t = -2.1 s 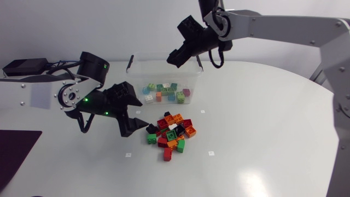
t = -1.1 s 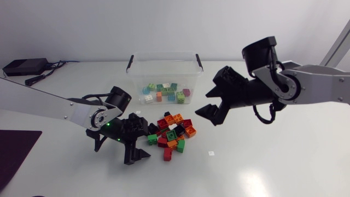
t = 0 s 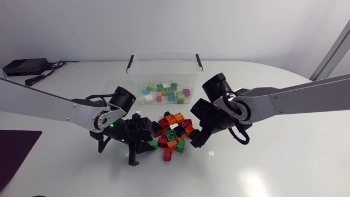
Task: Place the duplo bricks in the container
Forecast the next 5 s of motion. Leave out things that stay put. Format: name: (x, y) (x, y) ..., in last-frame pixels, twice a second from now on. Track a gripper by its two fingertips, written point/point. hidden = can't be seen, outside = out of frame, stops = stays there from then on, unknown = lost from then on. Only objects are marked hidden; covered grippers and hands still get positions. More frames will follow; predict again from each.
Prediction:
green duplo brick: (152, 144) (144, 130) (141, 105) (143, 73) (149, 57) (156, 67) (151, 82) stops
orange duplo brick: (190, 131) hidden hidden (199, 119) (202, 102) (194, 78) (179, 60) (171, 57) (164, 89) (164, 91) (164, 94)
robot's left gripper: (154, 145)/(154, 152) (145, 132)/(146, 139) (142, 111)/(143, 117) (144, 75)/(148, 81) (150, 60)/(154, 64) (153, 55)/(162, 63) (137, 42)/(152, 58) (135, 84)/(145, 103) (144, 103)/(151, 123) (146, 118)/(155, 134) (145, 119)/(156, 131)
robot's right gripper: (190, 141)/(201, 128) (188, 139)/(199, 128) (189, 137)/(196, 131) (200, 125)/(205, 121) (202, 109)/(207, 105) (195, 81)/(201, 77) (179, 68)/(185, 64) (170, 65)/(176, 61) (166, 68)/(180, 59) (177, 64)/(195, 53) (192, 85)/(209, 72)

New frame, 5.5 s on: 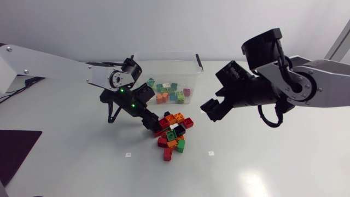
black duplo brick: (155, 127) (153, 122) (151, 117) (148, 93) (146, 71) (146, 58) (150, 54) (152, 76) (153, 91) stops
red duplo brick: (188, 123) (188, 123) (188, 123) (188, 123) (188, 123) hidden hidden (201, 87) hidden hidden hidden
robot's left gripper: (149, 121)/(159, 131) (152, 126)/(157, 131) (150, 122)/(154, 126) (145, 95)/(150, 99) (142, 69)/(147, 73) (142, 59)/(147, 63) (149, 59)/(154, 62) (151, 56)/(159, 60) (141, 47)/(156, 57) (138, 75)/(150, 92) (146, 98)/(155, 117)
robot's right gripper: (200, 111)/(216, 97) (202, 117)/(217, 103) (196, 131)/(209, 118) (185, 129)/(199, 118) (183, 127)/(195, 119) (188, 127)/(193, 123) (199, 124)/(205, 120) (203, 107)/(209, 102) (193, 73)/(200, 69) (177, 65)/(184, 61) (170, 62)/(177, 58)

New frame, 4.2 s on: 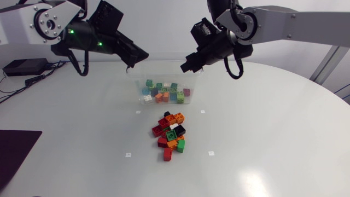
red duplo brick: (164, 123) (164, 123) (164, 123) (164, 123) (164, 123) (164, 123) (162, 123) (160, 110) (159, 101) stops
robot's left gripper: (134, 46)/(150, 59) (140, 88)/(150, 106) (151, 107)/(158, 126) (157, 113)/(163, 131) (161, 111)/(167, 127) (164, 120)/(168, 132) (165, 123)/(167, 129) (162, 109)/(164, 115) (161, 97)/(164, 104) stops
robot's right gripper: (187, 69)/(194, 66) (172, 64)/(179, 60) (168, 63)/(181, 57) (178, 55)/(196, 45) (191, 88)/(208, 77) (192, 108)/(208, 95) (184, 129)/(198, 115) (181, 137)/(194, 123) (179, 137)/(192, 124) (177, 137)/(191, 124) (175, 134)/(190, 122)

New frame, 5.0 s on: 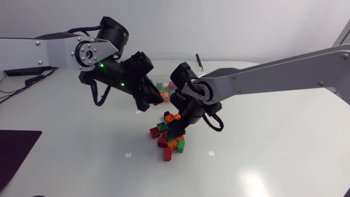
red duplo brick: (157, 99) (153, 85) (152, 81) (150, 70) (151, 63) (159, 90) (158, 92) stops
black duplo brick: (178, 131) (176, 131) (177, 123) (184, 106) (183, 72) (174, 59) (176, 71) (179, 84) (180, 87) stops
robot's left gripper: (160, 97)/(163, 104) (155, 83)/(158, 89) (155, 81)/(158, 87) (153, 68)/(156, 74) (153, 61)/(157, 65) (147, 51)/(158, 61) (130, 48)/(144, 65) (138, 93)/(146, 113) (146, 117)/(150, 136) (152, 123)/(155, 140) (157, 130)/(158, 139)
robot's right gripper: (175, 134)/(190, 122) (175, 139)/(186, 130) (179, 134)/(186, 129) (187, 113)/(193, 109) (183, 80)/(190, 76) (174, 67)/(181, 64) (169, 63)/(176, 60) (171, 65)/(186, 58) (189, 74)/(206, 65) (201, 104)/(217, 93) (198, 122)/(212, 109)

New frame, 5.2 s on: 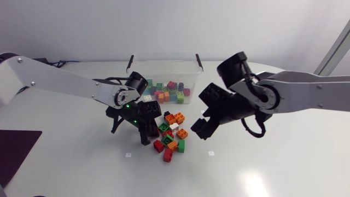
red duplo brick: (155, 132) (150, 123) (146, 116) (142, 111) (139, 109) (137, 103) (137, 86) (148, 61) (154, 53) (150, 68) (147, 82)
robot's left gripper: (157, 131)/(158, 138) (153, 121)/(154, 127) (149, 117)/(151, 124) (144, 109)/(146, 117) (141, 106)/(143, 114) (139, 104)/(141, 112) (140, 83)/(142, 92) (149, 58)/(153, 65) (154, 48)/(158, 53) (143, 42)/(155, 53) (131, 50)/(145, 67)
robot's right gripper: (191, 132)/(204, 118) (177, 123)/(190, 111) (176, 123)/(189, 112) (175, 124)/(188, 113) (177, 124)/(187, 116) (177, 125)/(183, 119) (185, 115)/(190, 110) (188, 90)/(194, 86) (180, 73)/(186, 70) (174, 67)/(179, 63) (169, 66)/(174, 63)

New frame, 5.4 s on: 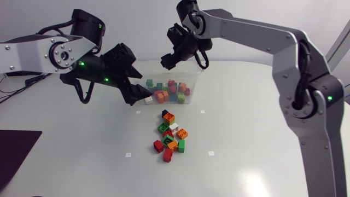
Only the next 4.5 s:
robot's left gripper: (142, 79)/(152, 98) (156, 102)/(165, 119) (161, 101)/(172, 114) (162, 108)/(173, 120) (164, 112)/(174, 122) (166, 116)/(175, 125) (167, 119)/(175, 126) (168, 118)/(175, 125) (164, 121)/(171, 128) (166, 123)/(170, 127)
robot's right gripper: (165, 69)/(178, 62) (179, 69)/(196, 59) (198, 97)/(214, 85) (204, 103)/(220, 91) (205, 104)/(221, 92) stops

